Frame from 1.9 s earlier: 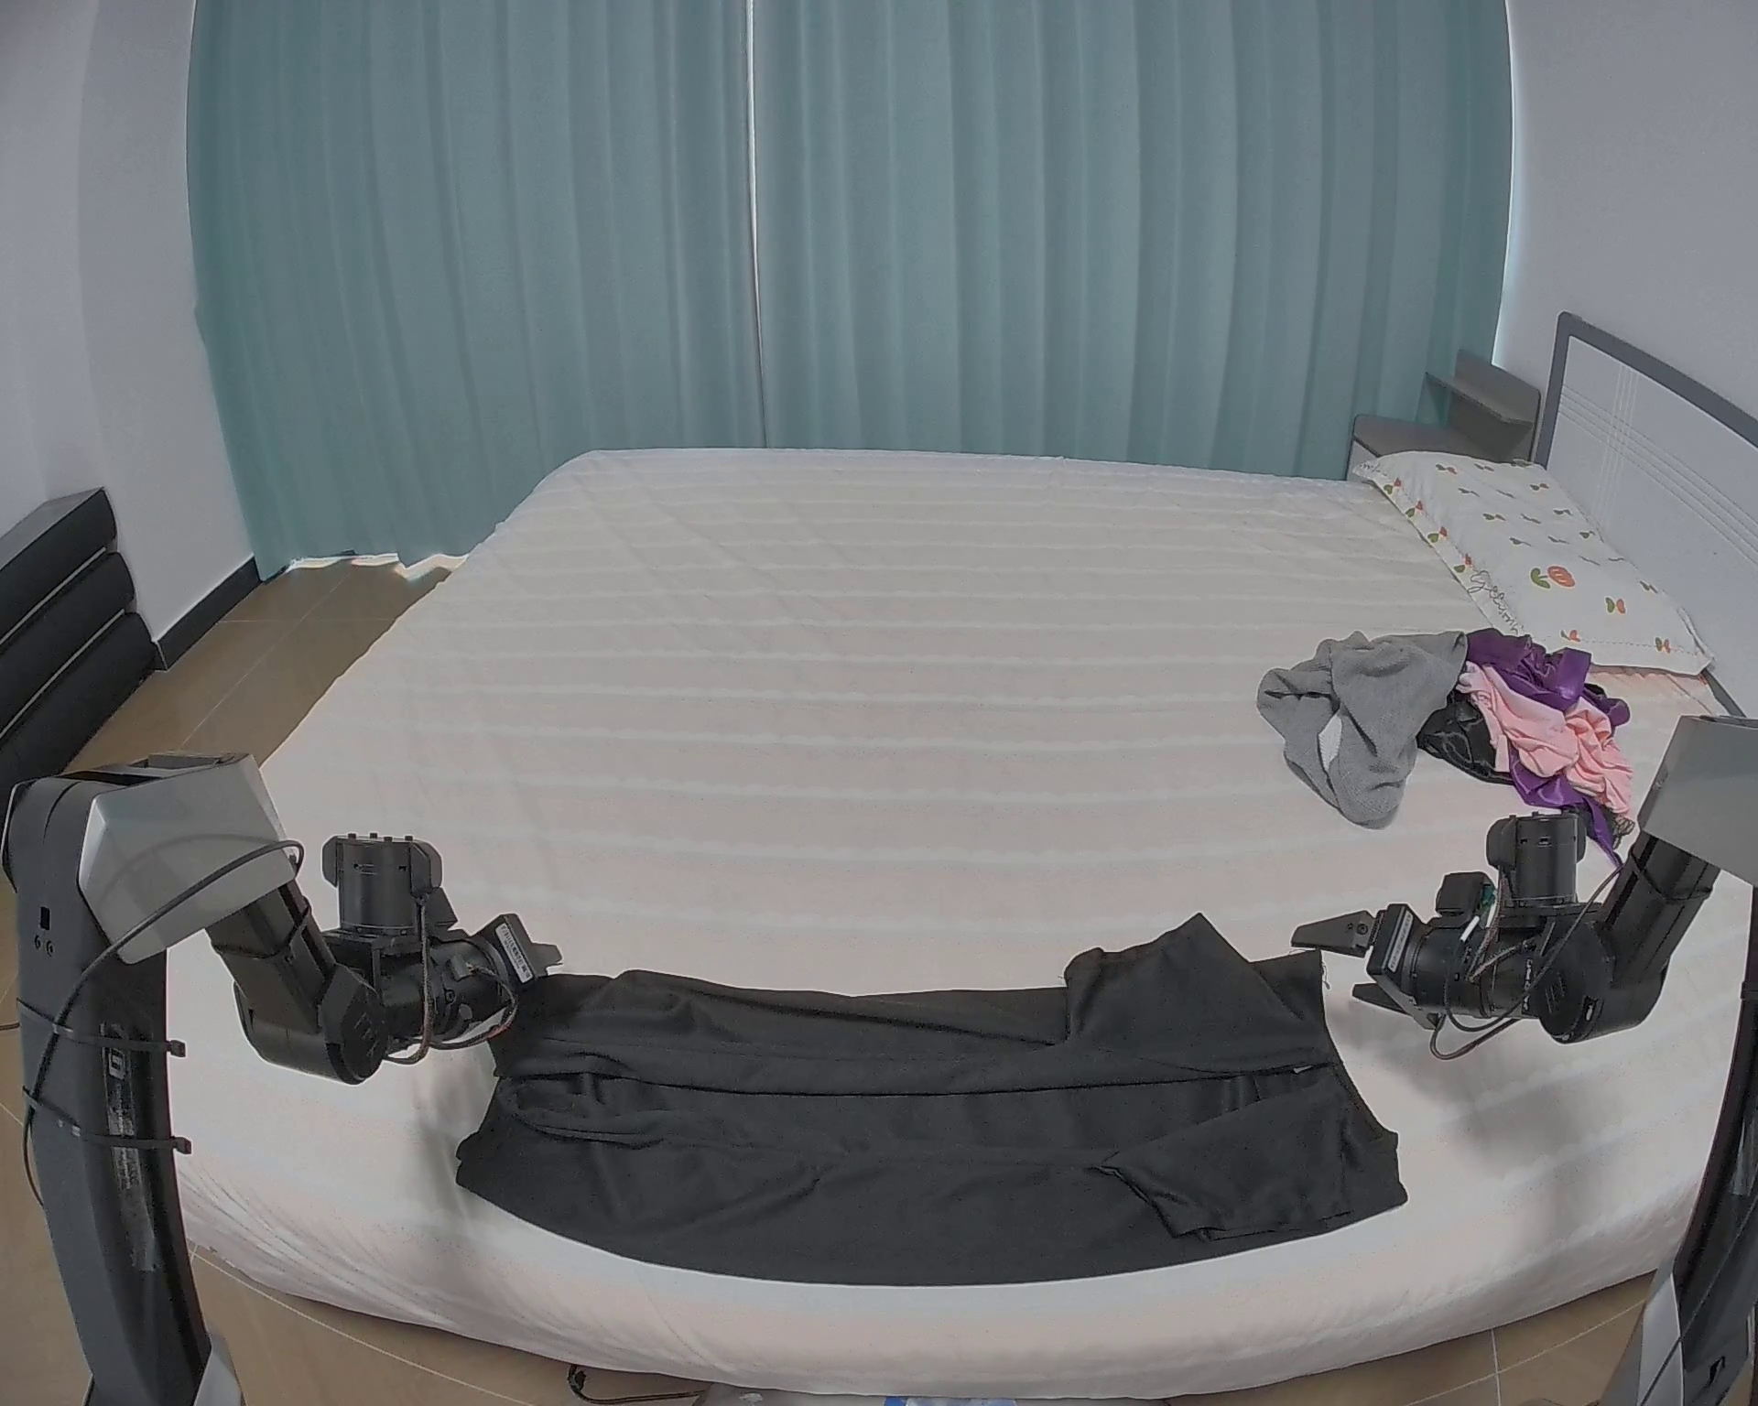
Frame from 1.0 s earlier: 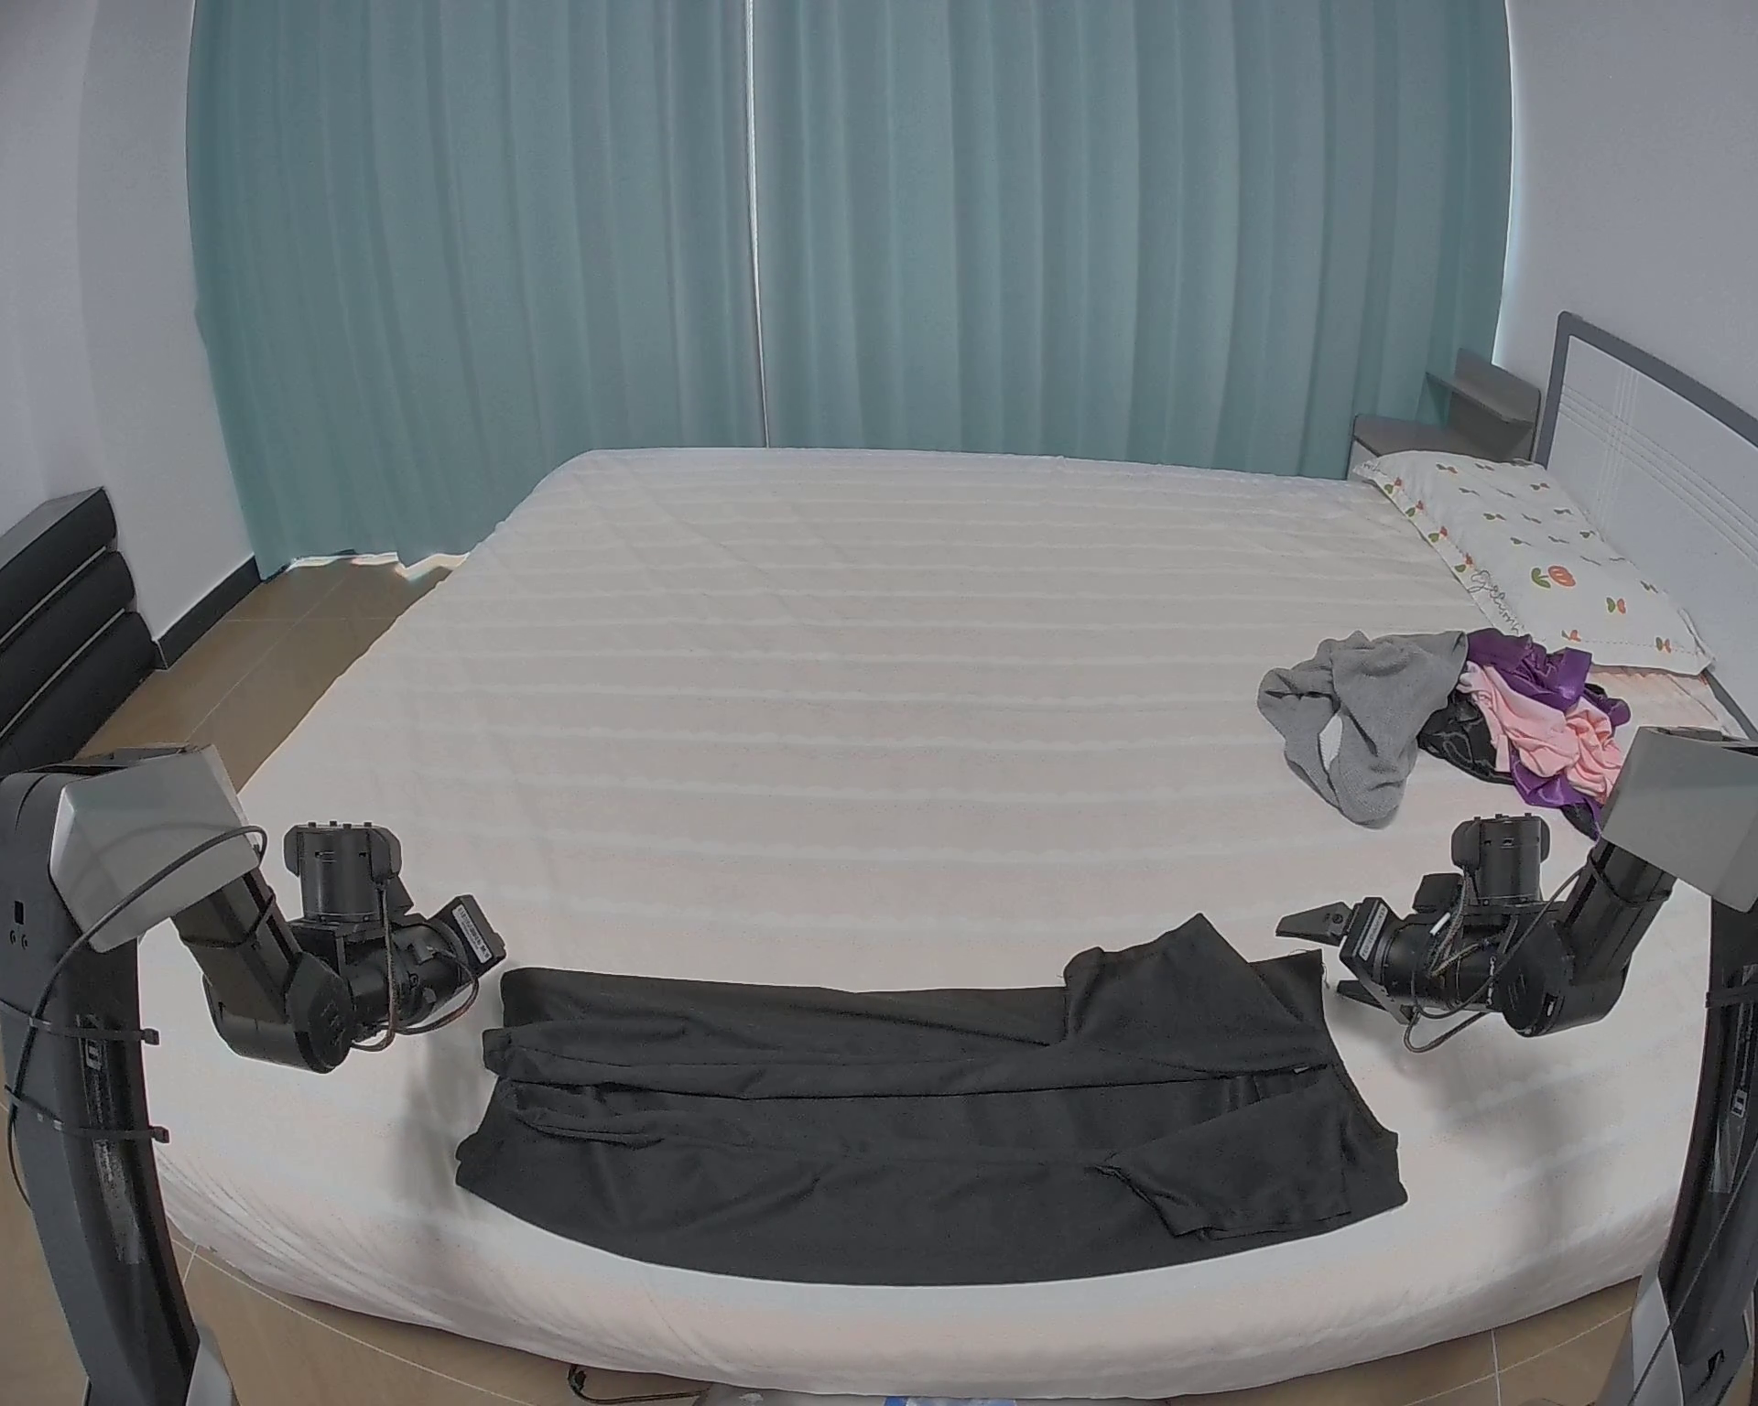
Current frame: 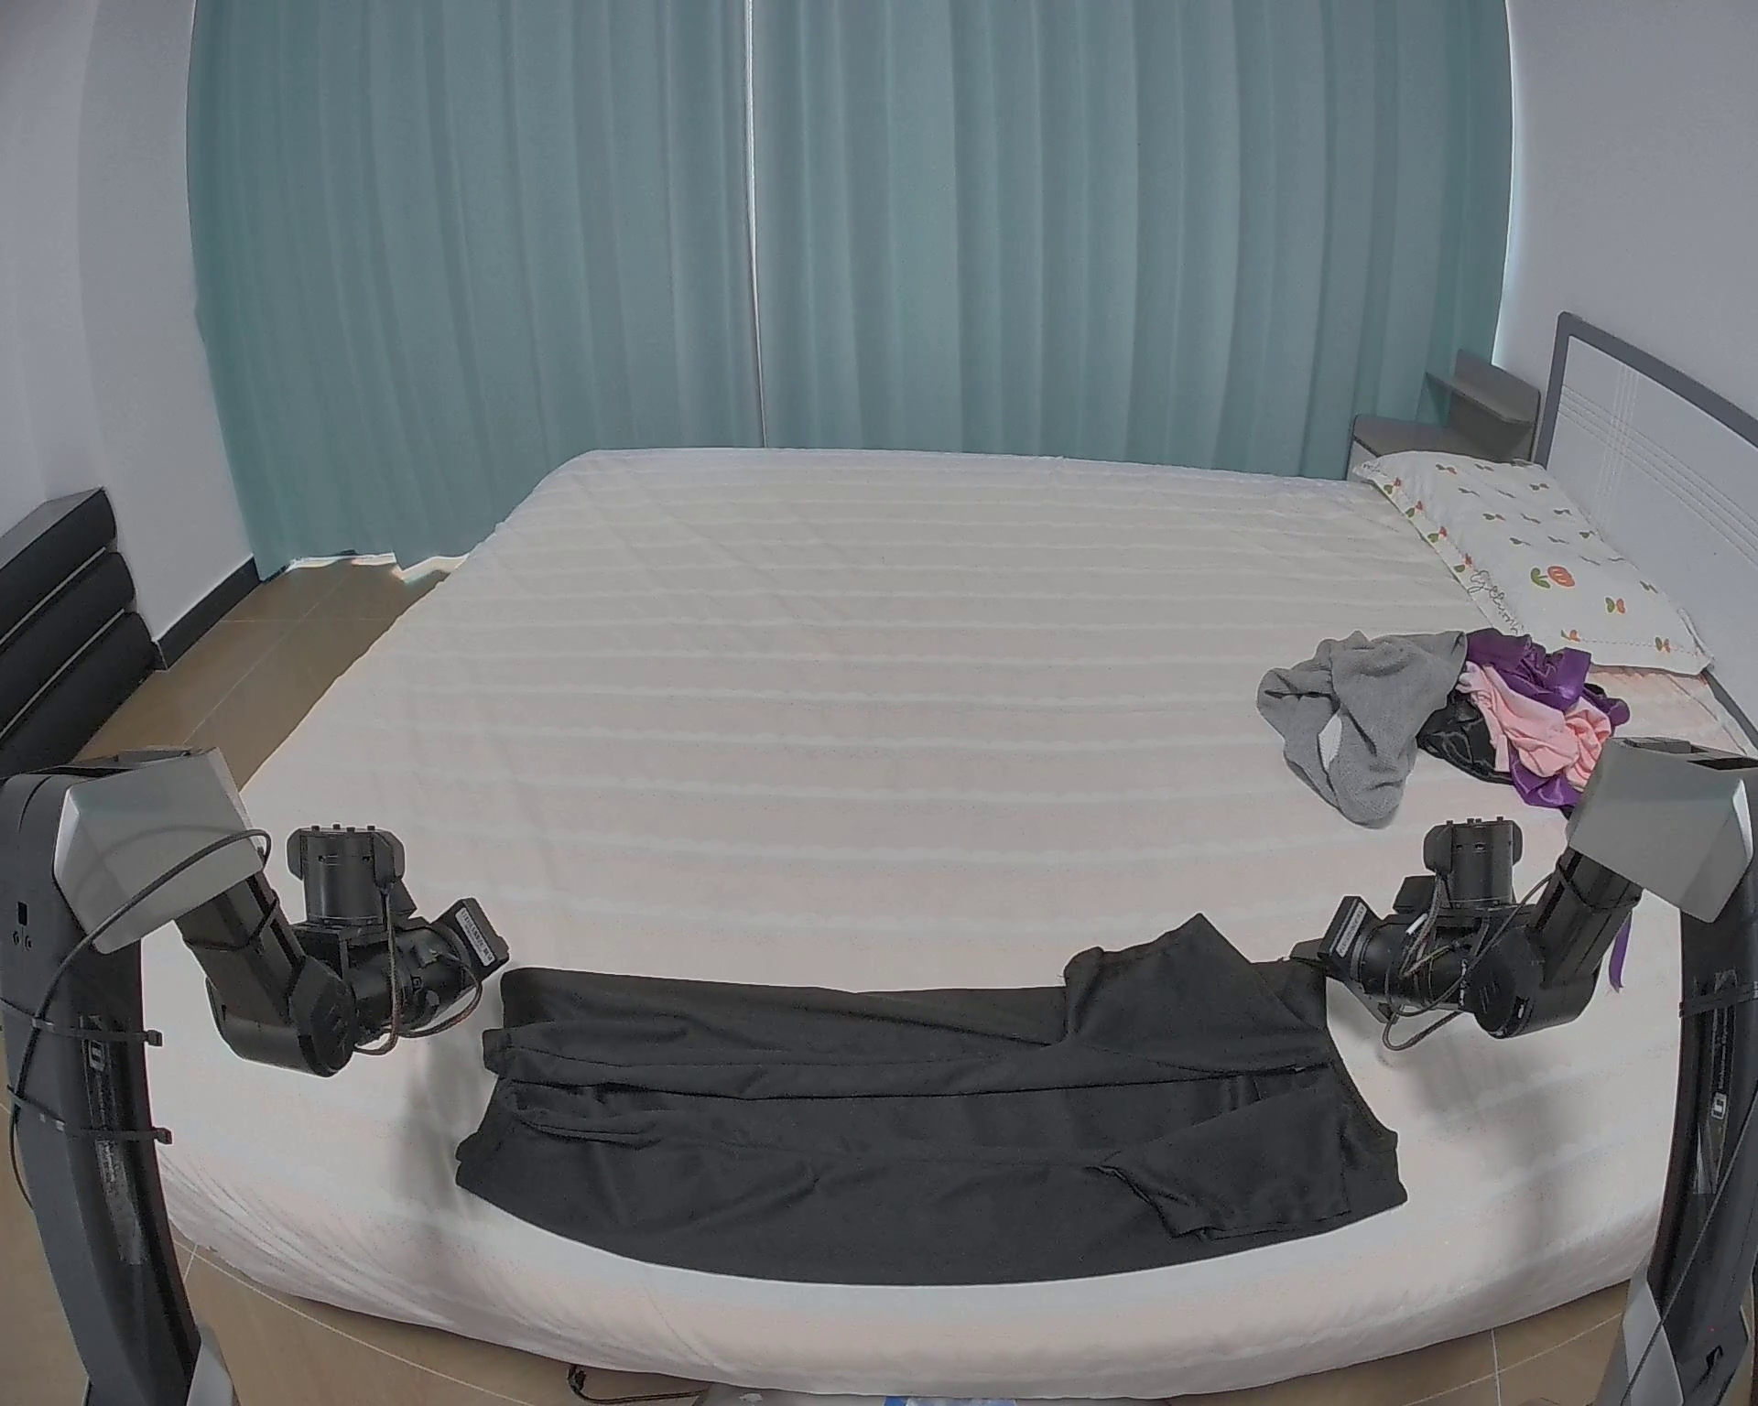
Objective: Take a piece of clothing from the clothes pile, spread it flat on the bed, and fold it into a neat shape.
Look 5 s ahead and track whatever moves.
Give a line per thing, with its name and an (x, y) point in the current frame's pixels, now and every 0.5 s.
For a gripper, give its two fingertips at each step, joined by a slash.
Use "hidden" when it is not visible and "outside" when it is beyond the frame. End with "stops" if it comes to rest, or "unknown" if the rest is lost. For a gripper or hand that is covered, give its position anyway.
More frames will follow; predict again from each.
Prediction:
black garment: (942, 1112) (942, 1109) (942, 1108) (941, 1092) (939, 1071) (939, 1071) (939, 1070) (939, 1069) (939, 1068) stops
robot's left gripper: (499, 952)/(503, 948) (498, 954)/(502, 951) (496, 945)/(500, 942) (498, 973)/(502, 969) (486, 1005)/(539, 960) (493, 1026)/(568, 957) (518, 992)/(522, 988) (521, 952)/(526, 948) (521, 944)/(525, 940) (521, 944)/(525, 940) (506, 874)/(511, 869)
robot's right gripper: (1298, 949)/(1303, 954) (1312, 936)/(1317, 941) (1293, 899)/(1349, 965) (1306, 899)/(1362, 968) (1303, 905)/(1358, 973) (1303, 904)/(1358, 973) (1289, 908)/(1348, 976) (1247, 946)/(1316, 1017) (1245, 940)/(1313, 1014) (1266, 968)/(1280, 984) (1293, 876)/(1297, 881)

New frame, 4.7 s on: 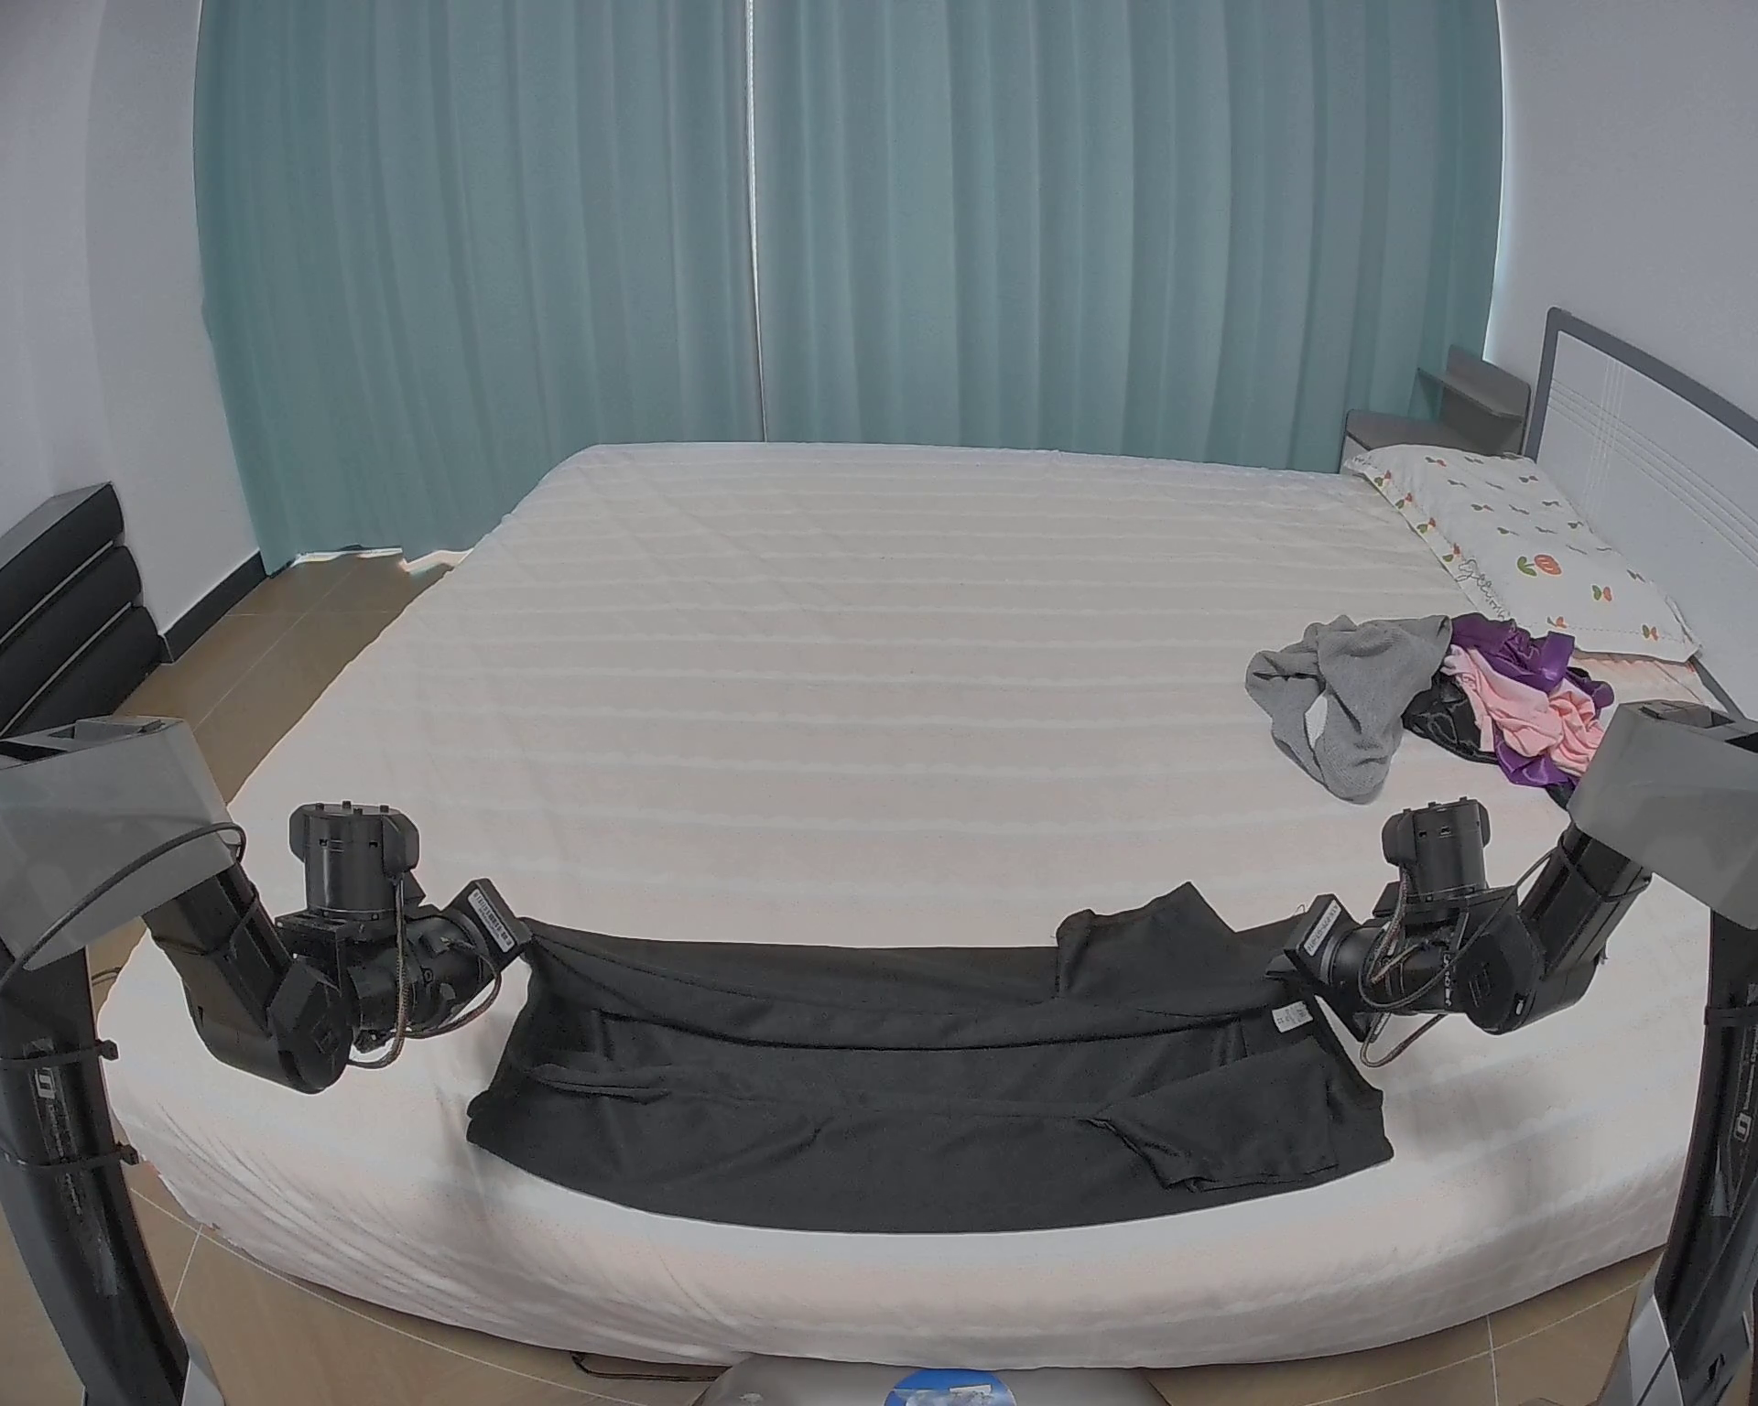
robot's left gripper: (520, 940)/(525, 936) (489, 834)/(493, 829) (485, 912)/(489, 908) (495, 1005)/(499, 1002) (496, 1040)/(508, 1033) (455, 1046)/(542, 998) (474, 957)/(553, 896) (542, 943)/(547, 939) (524, 923)/(529, 919) stops
robot's right gripper: (1274, 965)/(1278, 969) (1296, 816)/(1299, 821) (1307, 924)/(1310, 928) (1308, 992)/(1313, 996) (1308, 1013)/(1312, 1017) (1289, 938)/(1362, 1004) (1297, 899)/(1361, 970) (1289, 899)/(1350, 968) (1275, 877)/(1331, 948) (1286, 921)/(1298, 936) (1301, 912)/(1304, 916)

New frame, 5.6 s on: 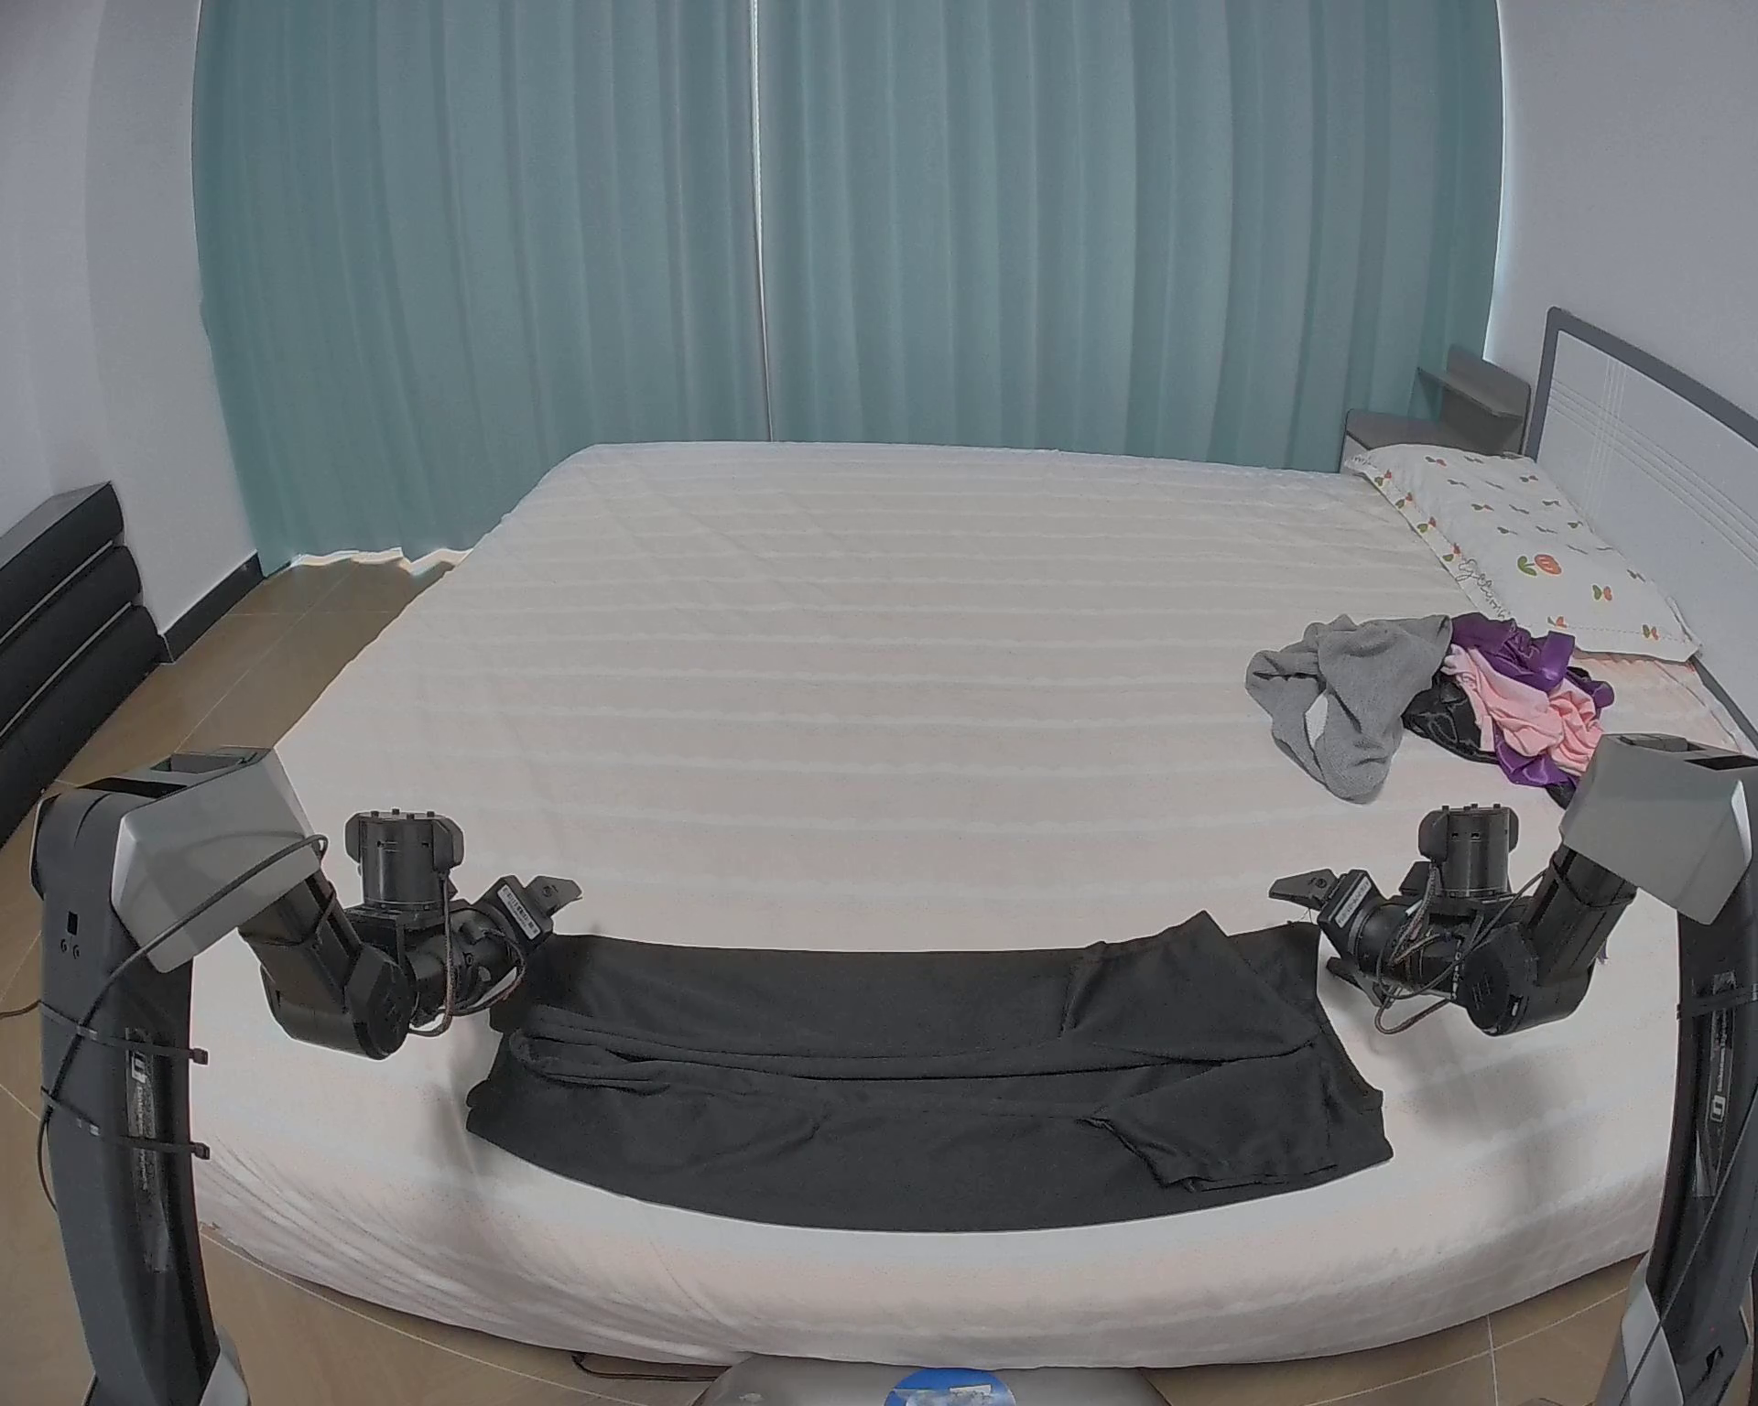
robot's left gripper: (500, 961)/(572, 895) (474, 1009)/(551, 941) (506, 1068)/(604, 1018) (501, 1057)/(600, 1008) (528, 1023)/(533, 1020) (512, 1020)/(518, 1017) (505, 1018)/(511, 1015) (508, 1020)/(514, 1017) (507, 1020)/(513, 1017) (507, 1027)/(513, 1024) (478, 1048)/(553, 1009)
robot's right gripper: (1279, 887)/(1332, 960) (1294, 892)/(1348, 968) (1294, 893)/(1348, 970) (1293, 894)/(1347, 970) (1293, 894)/(1347, 970) (1285, 908)/(1343, 982) (1261, 961)/(1325, 1012) (1261, 1024)/(1326, 1053) (1306, 1033)/(1310, 1035) (1308, 1007)/(1311, 1009) (1279, 1007)/(1331, 1036)

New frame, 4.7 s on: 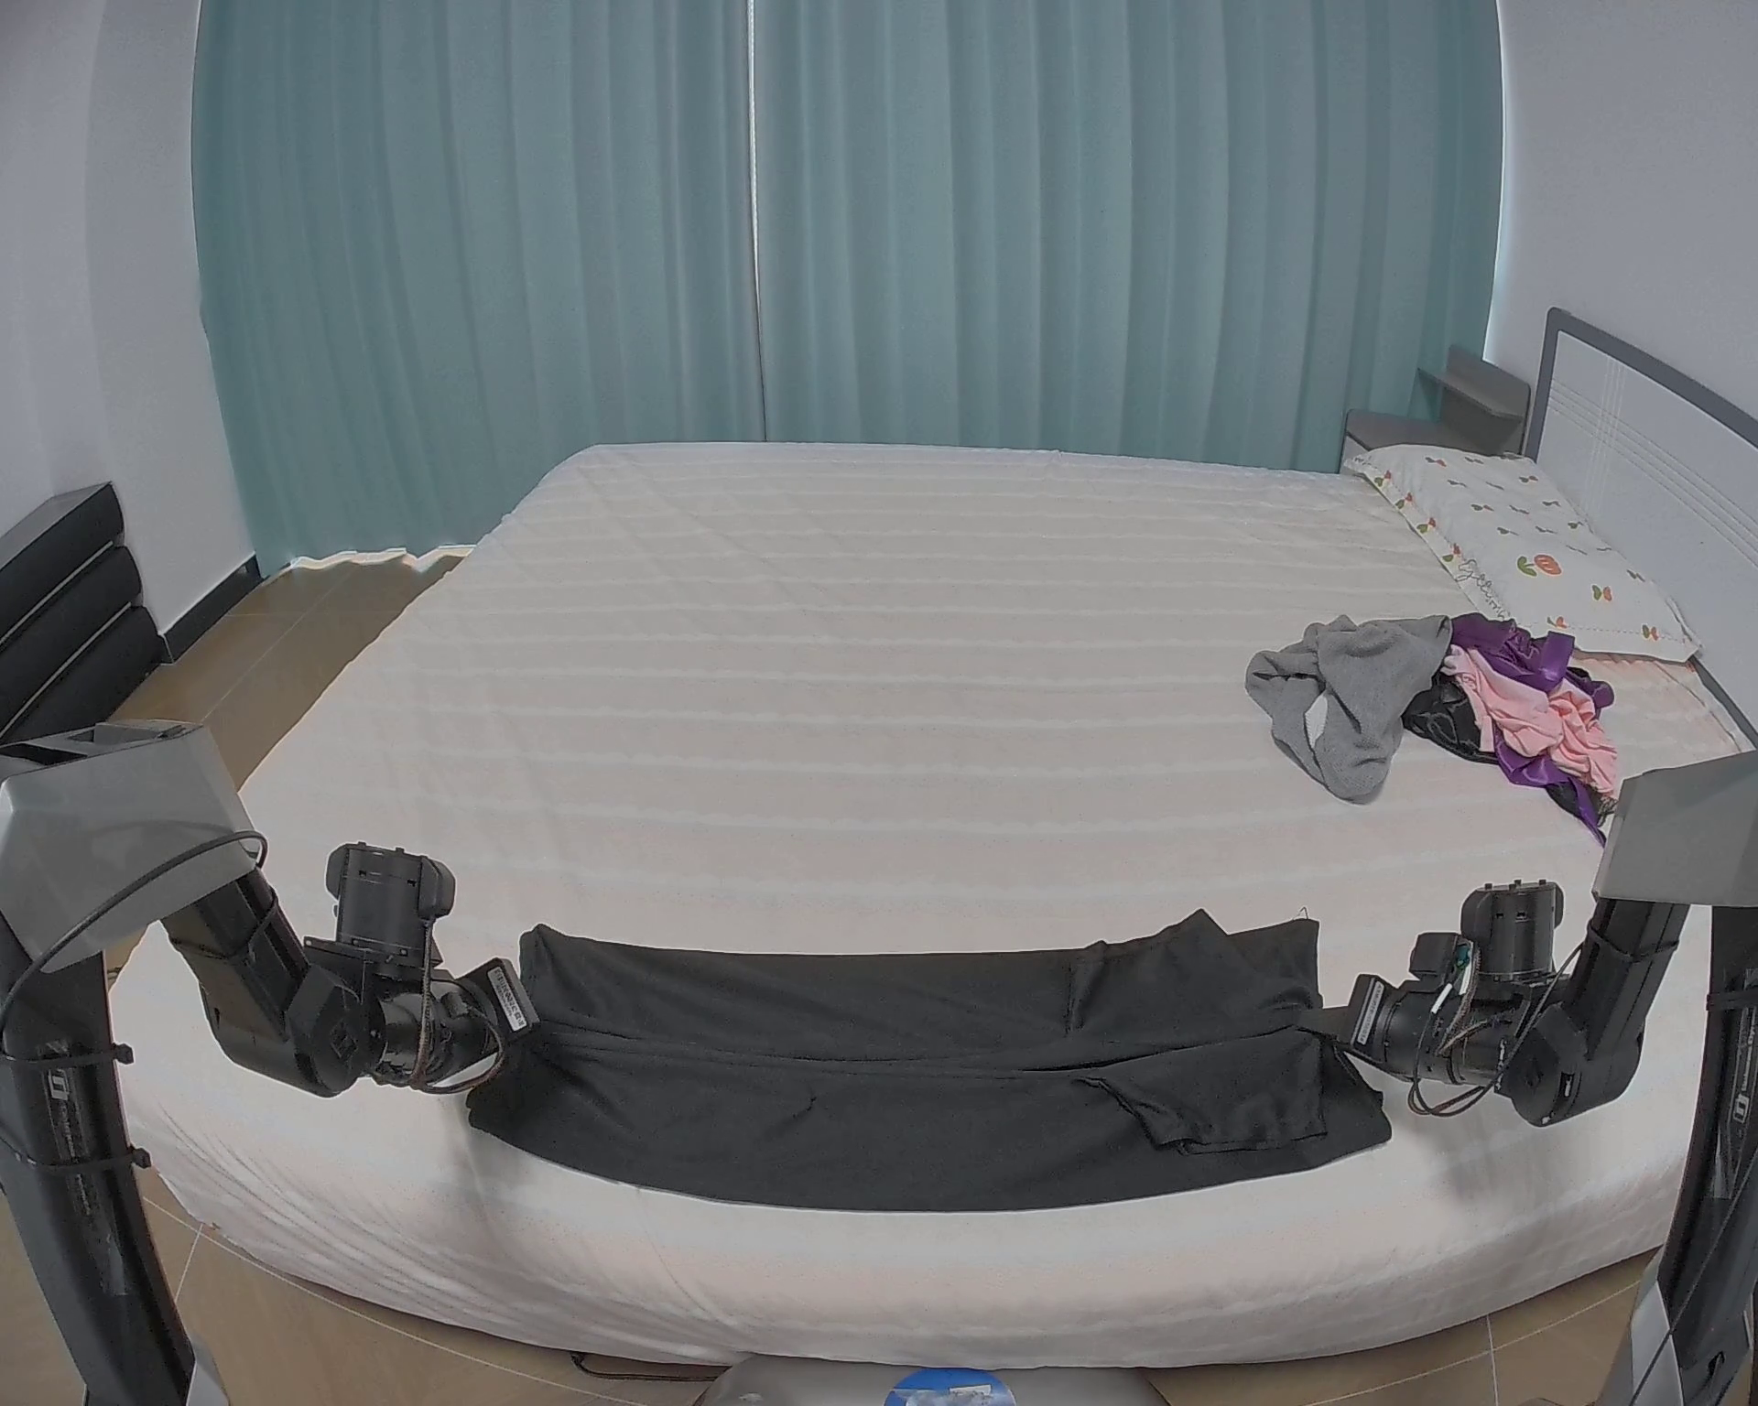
robot's left gripper: (509, 1027)/(515, 1024) (462, 1045)/(559, 991) (485, 956)/(567, 886) (525, 946)/(531, 941) (511, 941)/(516, 937) (473, 970)/(545, 894) (497, 992)/(577, 938) (507, 1020)/(594, 988) (543, 1019)/(569, 1010) (541, 1001)/(548, 999) (548, 996)/(556, 993)
robot's right gripper: (1306, 1014)/(1309, 1016) (1281, 985)/(1348, 1024) (1305, 934)/(1366, 985) (1306, 933)/(1366, 984) (1305, 935)/(1366, 986) (1295, 942)/(1354, 995) (1286, 947)/(1345, 1001) (1285, 949)/(1344, 1004) (1286, 949)/(1345, 1004) (1305, 934)/(1364, 993) (1392, 924)/(1434, 1003)

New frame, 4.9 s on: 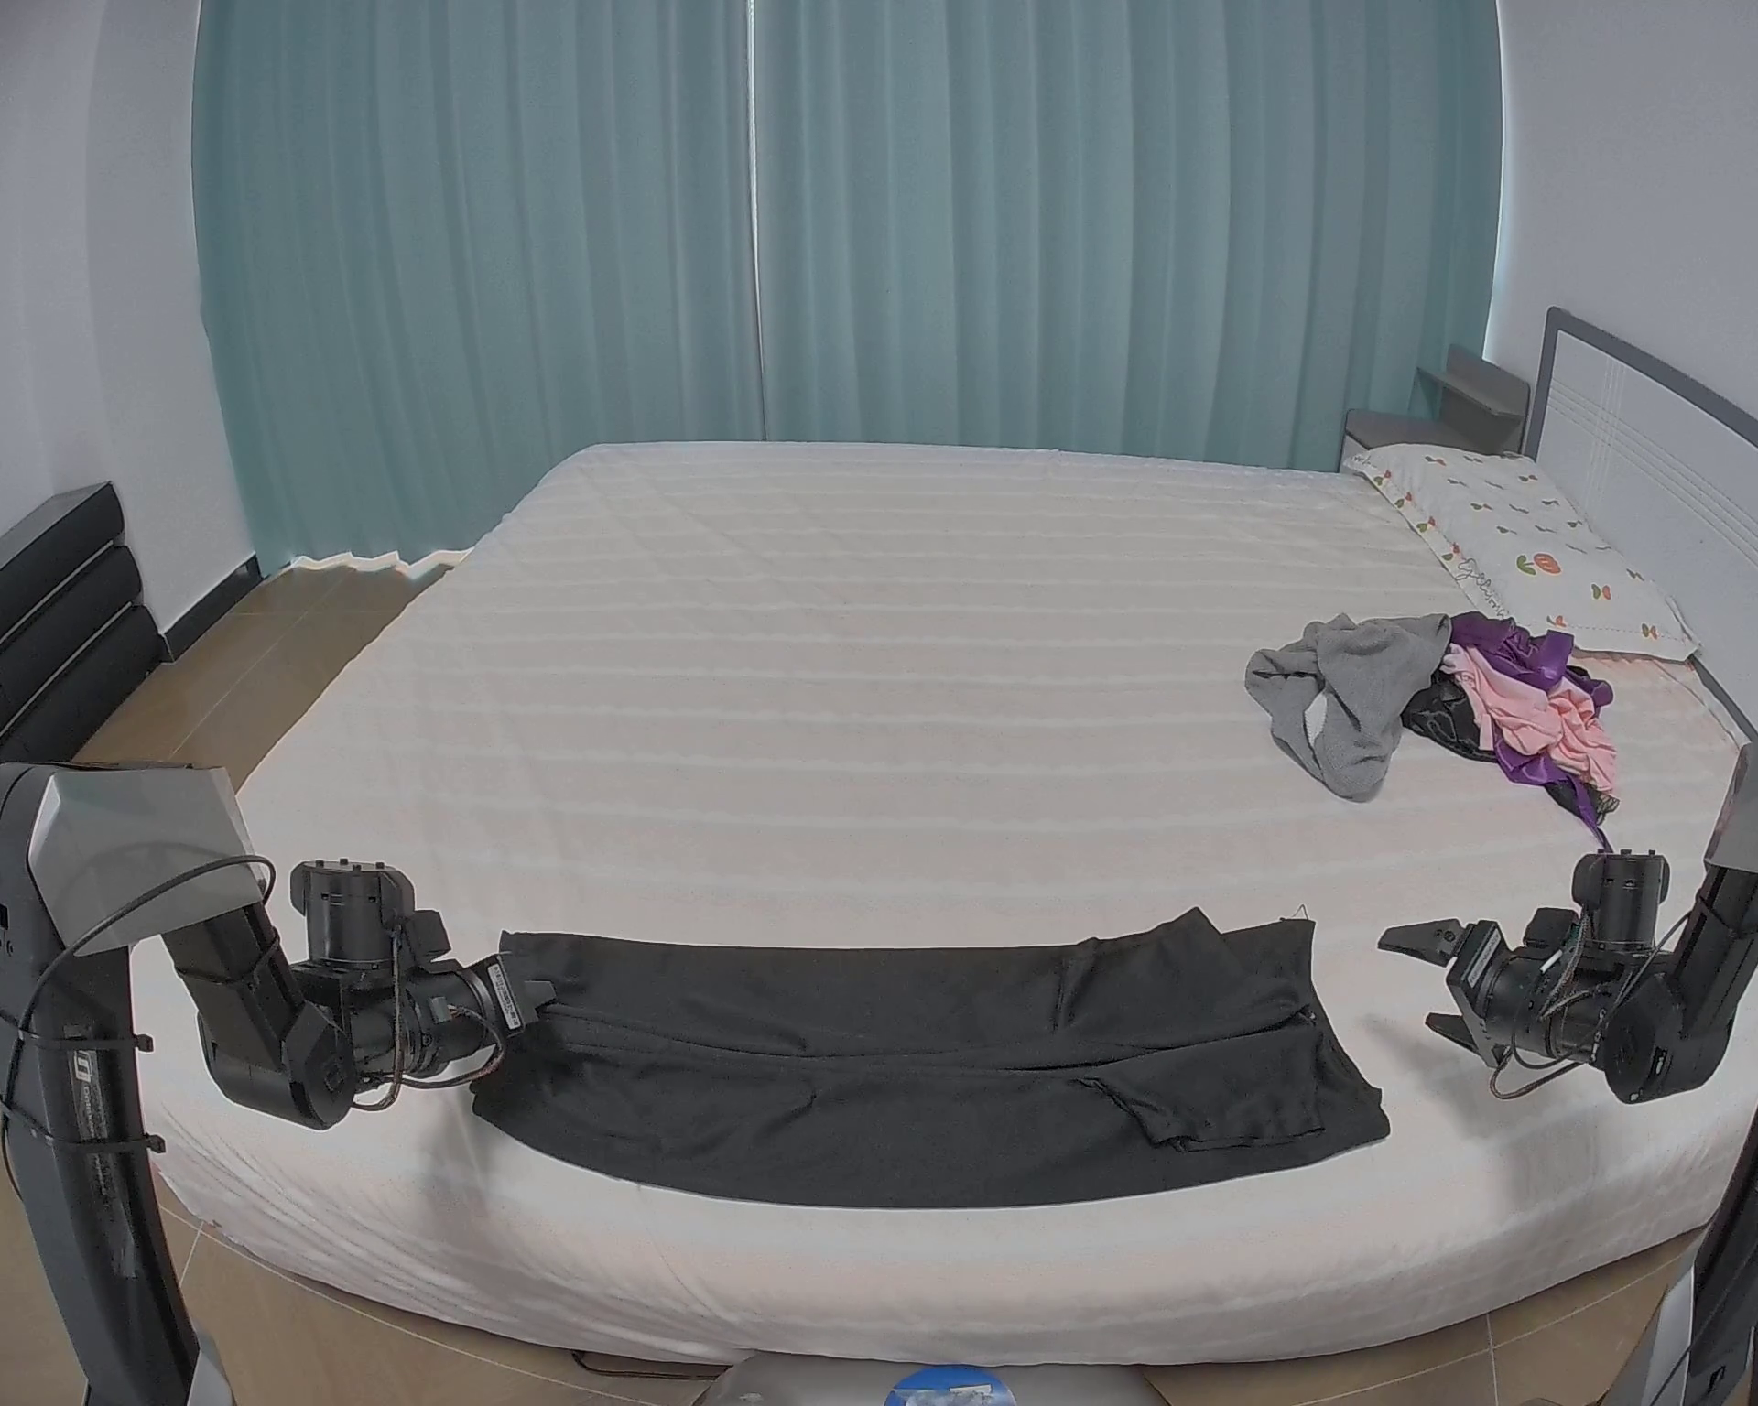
black garment: (928, 1060) (939, 1022) (915, 1023) (861, 1029) (811, 1026) (801, 1035) (790, 1044) (831, 1046) (885, 1046) (979, 1048) (1042, 1053)
robot's left gripper: (544, 997)/(552, 994) (563, 972)/(570, 968) (587, 950)/(594, 946) (669, 893)/(679, 888) (792, 873)/(802, 869) (847, 877)/(862, 869) (820, 902)/(938, 832) (704, 946)/(802, 849) (632, 982)/(698, 871) (610, 1043)/(669, 934) (610, 1051)/(670, 944)
robot's right gripper: (1386, 936)/(1431, 1014) (1391, 937)/(1428, 1020) (1388, 942)/(1426, 1025) (1389, 944)/(1426, 1027) (1387, 949)/(1425, 1031) (1385, 951)/(1424, 1033) (1382, 955)/(1421, 1037) (1367, 955)/(1413, 1032) (1213, 962)/(1301, 1016) (1062, 984)/(1186, 1013) (1045, 1008)/(1177, 1015)

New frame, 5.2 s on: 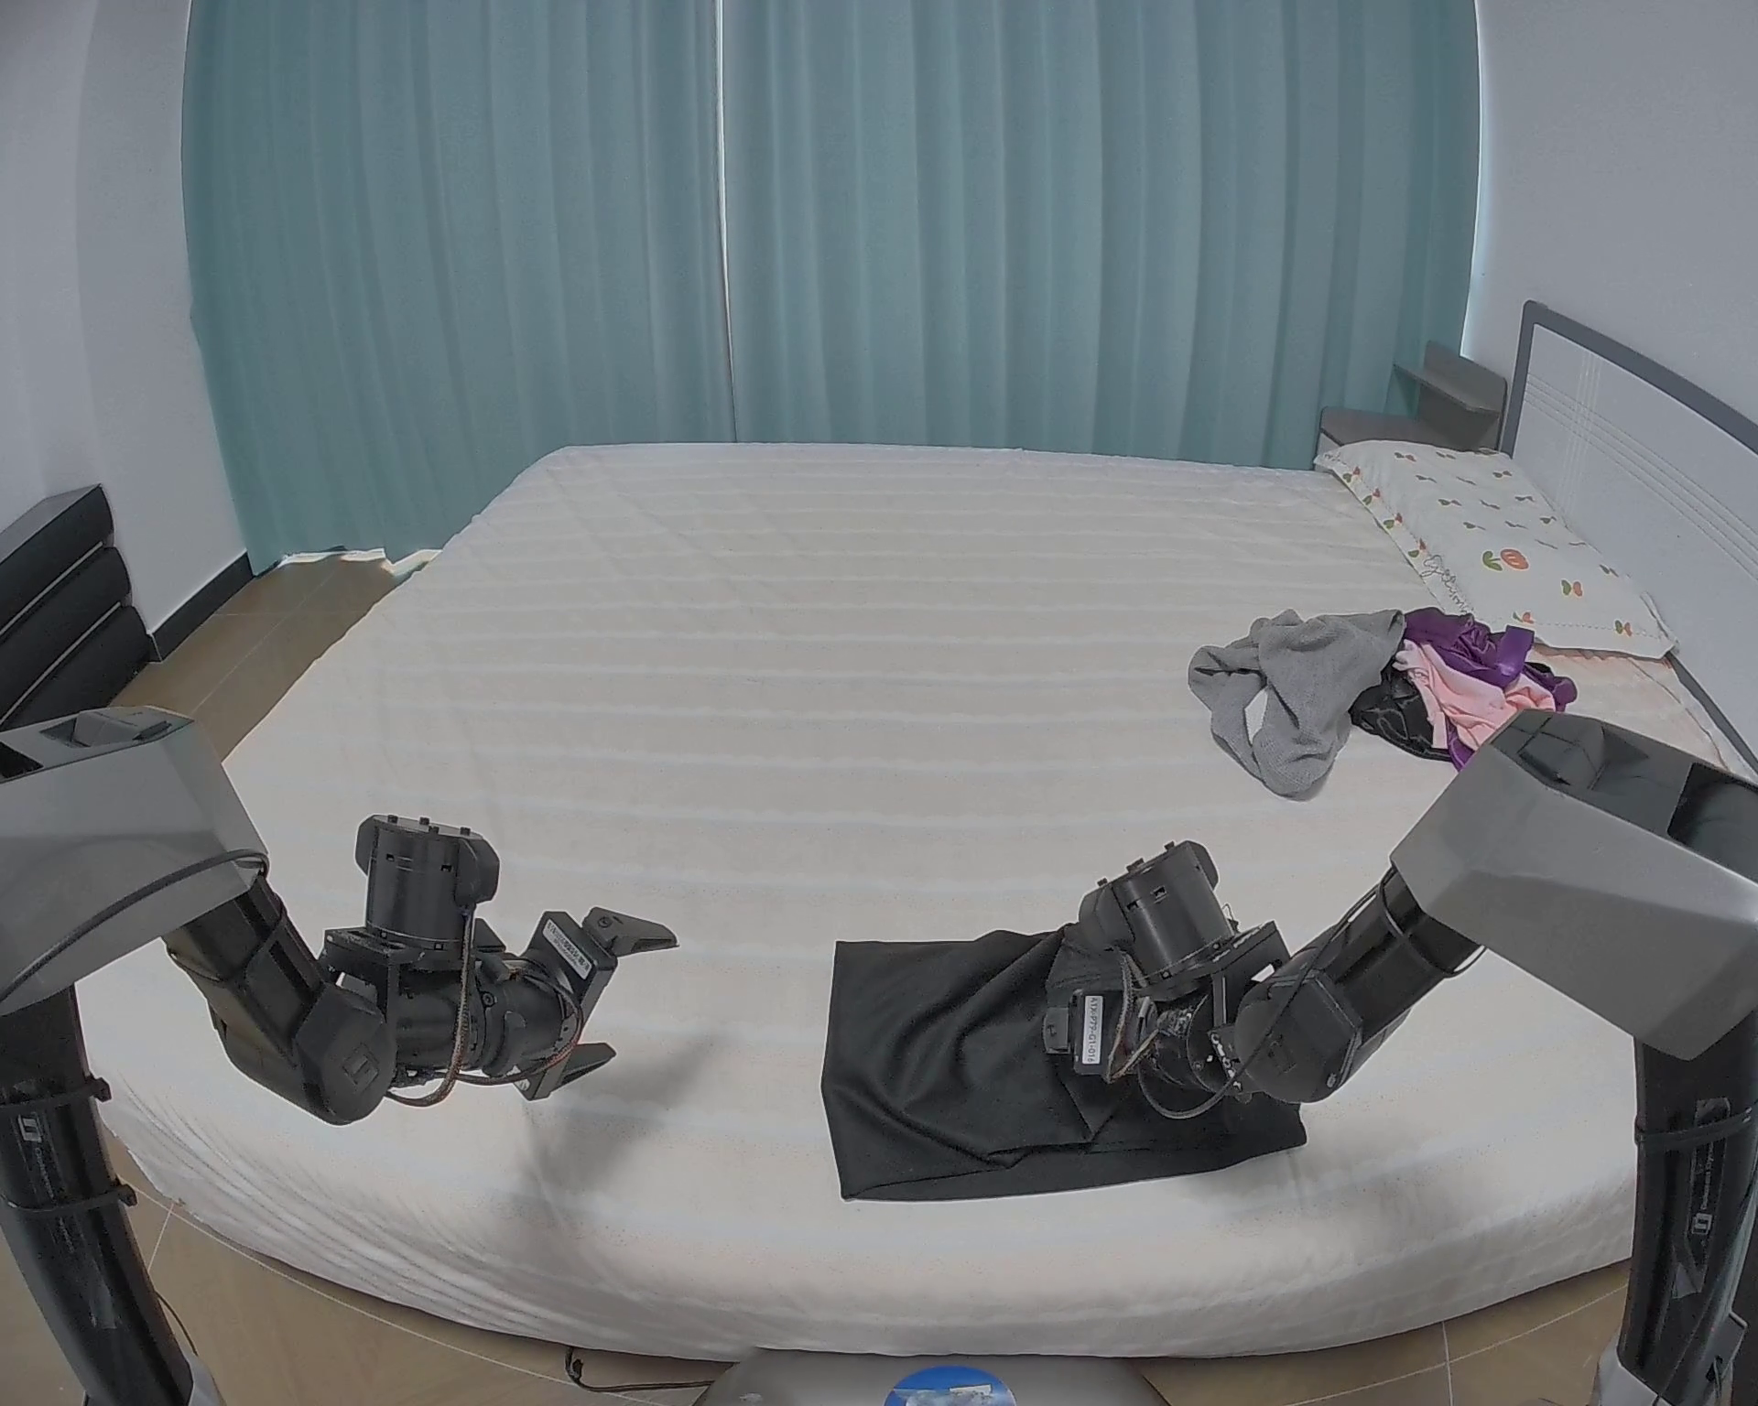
robot's right gripper: (1059, 1018)/(1191, 1017) (1164, 1033)/(1289, 1039) (1245, 1042)/(1355, 1067) (1209, 983)/(1304, 1036) (1287, 1054)/(1293, 1057) (1262, 1064)/(1341, 1104) (1203, 910)/(1289, 962) (1082, 904)/(1177, 943) (1124, 937)/(1129, 939) (1208, 896)/(1212, 899) (1263, 899)/(1267, 903)

